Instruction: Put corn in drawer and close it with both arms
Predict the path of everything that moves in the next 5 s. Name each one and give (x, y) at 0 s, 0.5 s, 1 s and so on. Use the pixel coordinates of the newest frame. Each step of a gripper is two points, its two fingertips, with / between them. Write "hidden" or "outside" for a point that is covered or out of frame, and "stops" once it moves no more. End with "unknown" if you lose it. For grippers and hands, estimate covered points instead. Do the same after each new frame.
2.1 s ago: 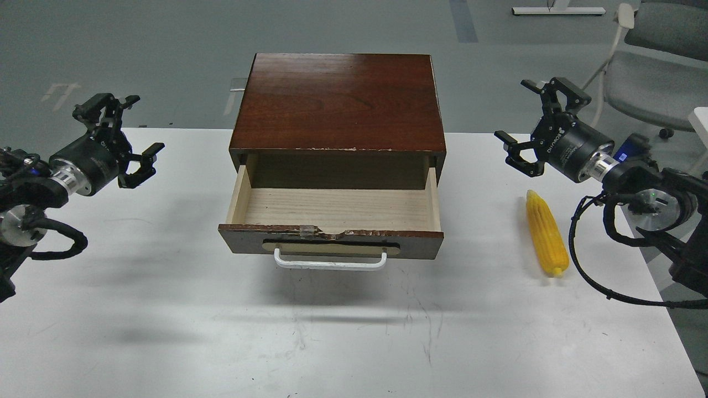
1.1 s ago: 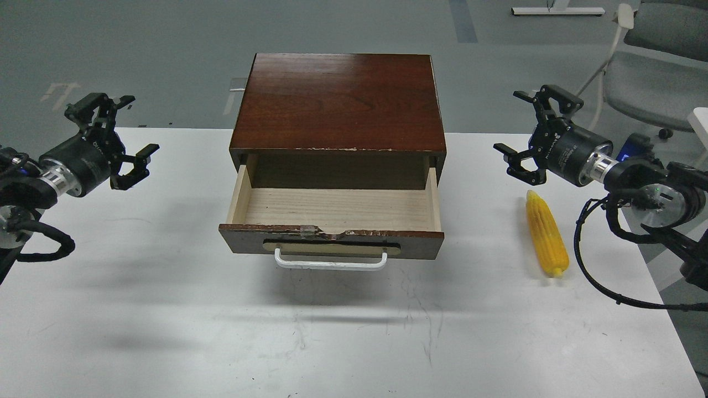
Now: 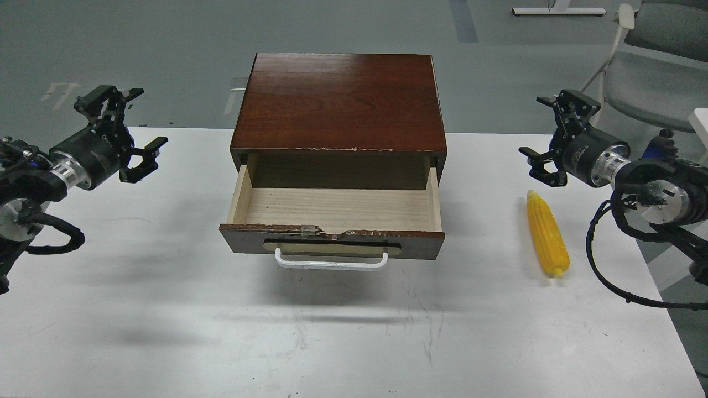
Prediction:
yellow corn cob: (547, 233) (547, 233) (547, 233) (547, 233) (544, 233) (540, 192) (546, 64) (381, 90) (343, 176) (336, 197) (347, 217)
robot's left gripper: (135, 86)/(160, 131) (141, 88)/(165, 133) (154, 88)/(177, 133) (158, 89)/(181, 133) (167, 94)/(189, 138) (167, 103)/(189, 146) (169, 104)/(190, 148) (163, 103)/(185, 147) (155, 100)/(178, 144) (147, 103)/(169, 146) (148, 104)/(170, 147)
robot's right gripper: (543, 101)/(525, 147) (566, 99)/(548, 145) (590, 92)/(614, 123) (550, 180)/(588, 191) (523, 215)/(557, 223) (524, 229)/(524, 229) (551, 51)/(551, 51) (375, 104)/(375, 104) (340, 196)/(339, 185) (349, 228)/(345, 172) (337, 215)/(338, 157)

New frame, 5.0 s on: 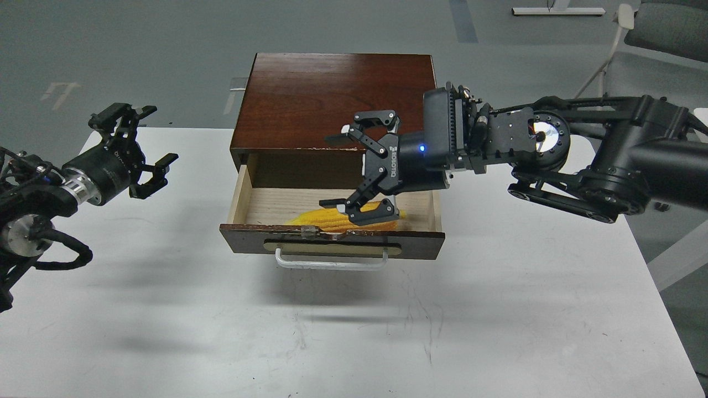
robot's left gripper: (148, 104)/(170, 147) (135, 93)/(160, 137) (131, 79)/(157, 124) (173, 42)/(144, 37) (209, 144)/(180, 76) (170, 105)/(164, 92) (180, 218)/(180, 218) (205, 295)/(205, 295) (214, 208)/(214, 208) (181, 249)/(181, 249) (247, 282)/(247, 282)
robot's right gripper: (334, 212)/(336, 154) outside (558, 56)/(534, 105) (575, 86)/(550, 132) (591, 117)/(569, 161) (608, 130)/(586, 174) (610, 145)/(590, 188) (608, 159)/(591, 202) (604, 170)/(589, 212) (617, 179)/(603, 220) (602, 184)/(589, 224)

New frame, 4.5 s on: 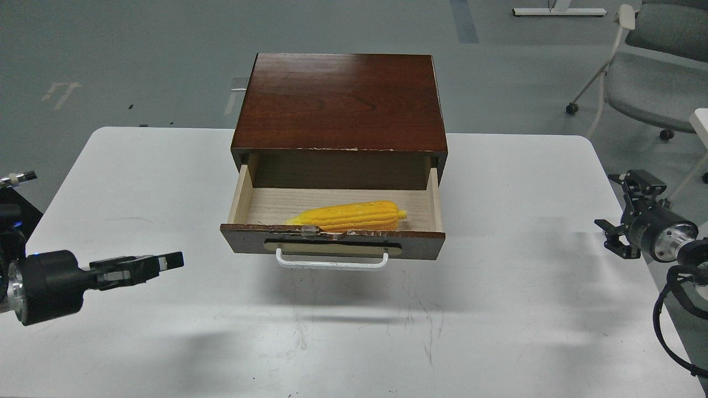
yellow corn cob: (347, 218) (347, 218) (347, 218) (347, 218) (347, 218) (347, 218) (348, 211) (348, 197) (348, 184) (347, 175) (347, 166)
wooden drawer with white handle: (334, 210) (334, 210) (334, 210) (334, 210) (334, 210) (334, 210) (335, 205) (336, 192) (337, 179) (338, 168) (338, 158)
robot's left gripper: (185, 255)/(185, 255) (255, 282)/(255, 282) (285, 294)/(284, 294) (300, 281)/(299, 283) (323, 281)/(321, 283) (326, 270)/(325, 272) (323, 263)/(322, 265) (324, 242)/(322, 244) (327, 224)/(325, 227) (333, 212)/(331, 216) (343, 195)/(340, 199)
robot's right gripper: (615, 178)/(601, 220) (602, 182)/(588, 222) (601, 92)/(573, 133) (571, 73)/(536, 114) (570, 79)/(536, 120) (568, 83)/(535, 123) (569, 84)/(536, 124) (568, 85)/(535, 125) (568, 86)/(535, 127) stops

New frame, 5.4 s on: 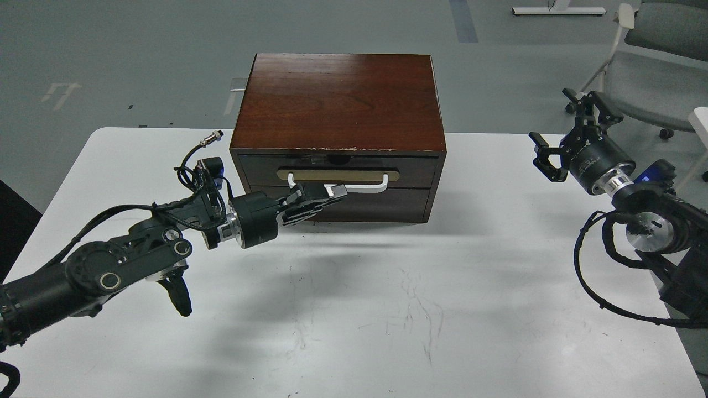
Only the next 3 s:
robot's left gripper: (346, 183)/(343, 187) (348, 173)/(344, 178) (360, 197)/(352, 209) (328, 167)/(318, 190) (90, 40)/(106, 86) (103, 79)/(118, 121) (151, 64)/(171, 107)
robot's right gripper: (567, 93)/(535, 133) (570, 92)/(537, 132) (568, 93)/(536, 133) (570, 93)/(537, 133) (574, 86)/(540, 126) (552, 73)/(519, 114) (522, 70)/(495, 115)

